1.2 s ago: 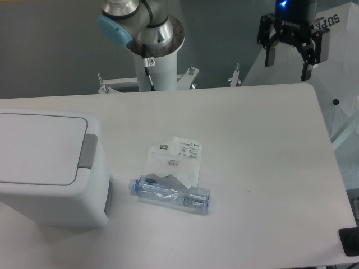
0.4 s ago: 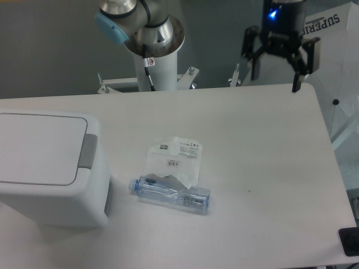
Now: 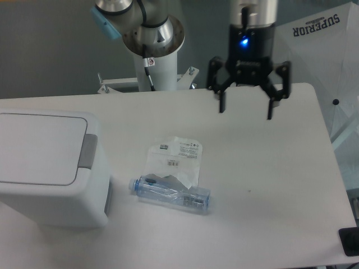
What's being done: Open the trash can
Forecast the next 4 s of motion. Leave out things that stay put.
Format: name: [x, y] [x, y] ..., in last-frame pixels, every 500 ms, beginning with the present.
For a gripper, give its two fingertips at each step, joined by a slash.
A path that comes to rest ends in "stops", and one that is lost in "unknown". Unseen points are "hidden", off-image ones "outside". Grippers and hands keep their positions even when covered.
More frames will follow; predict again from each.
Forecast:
white trash can lid: [38, 149] [38, 149] [38, 149] [38, 149] [38, 149] [38, 149] [30, 143] [16, 133] [2, 123]
gripper: [270, 118]/[225, 113] [218, 137]/[174, 130] [171, 143]/[126, 136] [147, 152]/[103, 142] [137, 159]/[94, 149] [133, 162]/[91, 151] [134, 165]/[93, 154] [135, 165]/[93, 155] [134, 162]/[91, 151]

